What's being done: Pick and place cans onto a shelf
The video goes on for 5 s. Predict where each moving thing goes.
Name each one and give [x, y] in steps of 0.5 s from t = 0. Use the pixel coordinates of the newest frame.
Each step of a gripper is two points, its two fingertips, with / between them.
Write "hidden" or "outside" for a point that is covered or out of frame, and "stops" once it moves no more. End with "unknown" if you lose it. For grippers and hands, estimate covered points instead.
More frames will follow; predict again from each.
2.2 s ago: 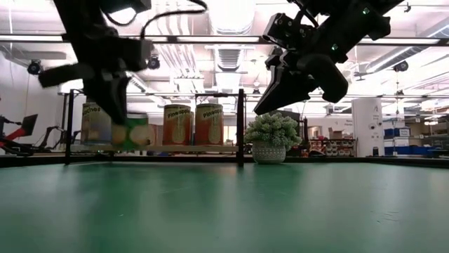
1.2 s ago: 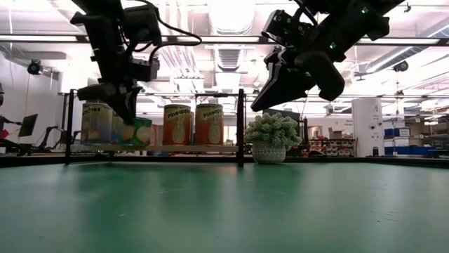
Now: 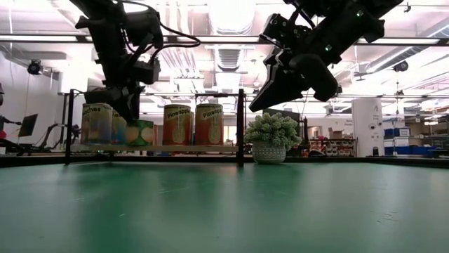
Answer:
robot's left gripper: [136, 119]/[133, 122] [132, 118]/[130, 119] [129, 120]/[129, 120] [127, 116]/[127, 116] [137, 119]/[137, 119] [139, 118]/[139, 118] [148, 109]/[148, 109] [141, 119]/[141, 119] [145, 110]/[145, 110] [139, 118]/[139, 118] [140, 116]/[140, 116]

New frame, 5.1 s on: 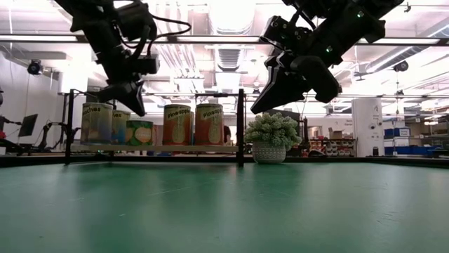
robot's left gripper: [142, 114]/[142, 114] [142, 120]/[142, 120] [142, 114]/[142, 114] [132, 118]/[132, 118] [139, 114]/[139, 114] [143, 118]/[143, 118] [140, 119]/[140, 119] [144, 115]/[144, 115] [144, 120]/[144, 120] [139, 120]/[139, 120] [142, 106]/[142, 106]

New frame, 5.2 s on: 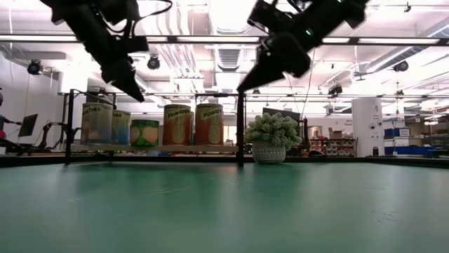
short green peach can: [145, 134] [145, 134] [145, 134] [145, 134] [145, 134] [142, 136] [136, 142] [130, 148] [128, 151] [131, 151] [134, 151]
robot's left gripper: [143, 100]/[143, 100] [145, 107]/[145, 107] [140, 120]/[140, 120] [142, 116]/[142, 116] [144, 116]/[144, 116] [140, 111]/[140, 111] [137, 120]/[137, 120] [143, 112]/[143, 112] [138, 116]/[138, 116] [134, 126]/[132, 124] [128, 151]/[122, 157]
robot's right gripper: [238, 92]/[238, 92] [220, 60]/[220, 60] [232, 83]/[232, 83] [236, 92]/[236, 92] [243, 100]/[243, 100] [246, 107]/[246, 107] [240, 100]/[240, 100] stops

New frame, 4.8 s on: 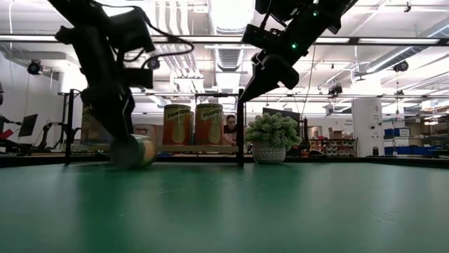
short green peach can: [133, 151] [145, 151] [162, 151] [175, 152] [188, 152] [208, 152] [232, 152] [246, 153] [238, 153] [238, 144] [202, 136]
robot's left gripper: [132, 139]/[127, 143] [122, 163]/[118, 168] [136, 147]/[136, 147] [154, 128]/[154, 128] [156, 121]/[154, 116] [173, 128]/[172, 126] [190, 143]/[190, 141] [210, 137]/[208, 133] [216, 140]/[213, 137] [215, 139]/[215, 138] [191, 108]/[191, 108]
robot's right gripper: [240, 101]/[240, 101] [240, 101]/[240, 101] [240, 101]/[240, 101] [235, 112]/[235, 112] [205, 123]/[205, 123] [205, 126]/[205, 126] [215, 130]/[215, 130] [261, 116]/[261, 116] [258, 136]/[258, 136] [255, 132]/[255, 132] [271, 79]/[271, 79]

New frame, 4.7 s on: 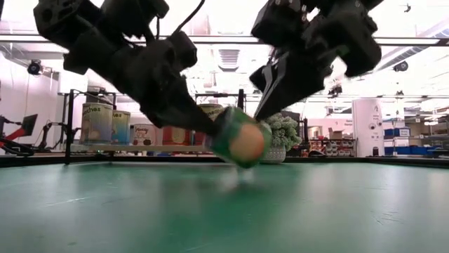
short green peach can: [239, 138] [178, 135] [133, 137] [148, 149] [150, 151] [148, 152] [149, 153] [151, 153] [154, 154] stops
robot's left gripper: [214, 129]/[214, 129] [148, 106]/[148, 106] [125, 120]/[125, 120] [134, 122]/[135, 121] [136, 125]/[136, 125] [144, 122]/[144, 121] [135, 125]/[135, 125] [126, 137]/[125, 138] [137, 152]/[137, 153] [136, 147]/[135, 148] [128, 150]/[127, 151]
robot's right gripper: [257, 119]/[257, 119] [269, 61]/[269, 61] [266, 64]/[266, 64] [268, 68]/[268, 68] [262, 69]/[262, 69] [264, 75]/[264, 75] [264, 75]/[264, 75] [227, 87]/[227, 87] [168, 121]/[168, 121] [166, 144]/[166, 144] [181, 151]/[181, 151]

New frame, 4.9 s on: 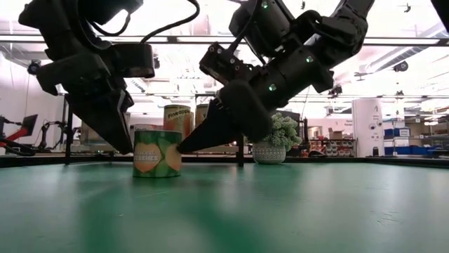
short green peach can: [157, 154] [157, 154] [157, 154] [152, 144] [146, 135] [140, 125] [139, 105] [140, 121] [139, 128] [142, 134] [142, 134]
robot's left gripper: [129, 150]/[128, 150] [119, 134]/[116, 132] [152, 117]/[147, 116] [152, 134]/[145, 136] [150, 139]/[150, 139] [136, 109]/[136, 109] [138, 93]/[138, 93] [139, 111]/[139, 111] [140, 118]/[140, 118] [141, 124]/[141, 125] [141, 124]/[140, 124]
robot's right gripper: [180, 149]/[180, 149] [196, 154]/[196, 154] [216, 142]/[216, 142] [221, 149]/[221, 149] [225, 154]/[225, 154] [226, 154]/[226, 154] [222, 150]/[222, 150] stops

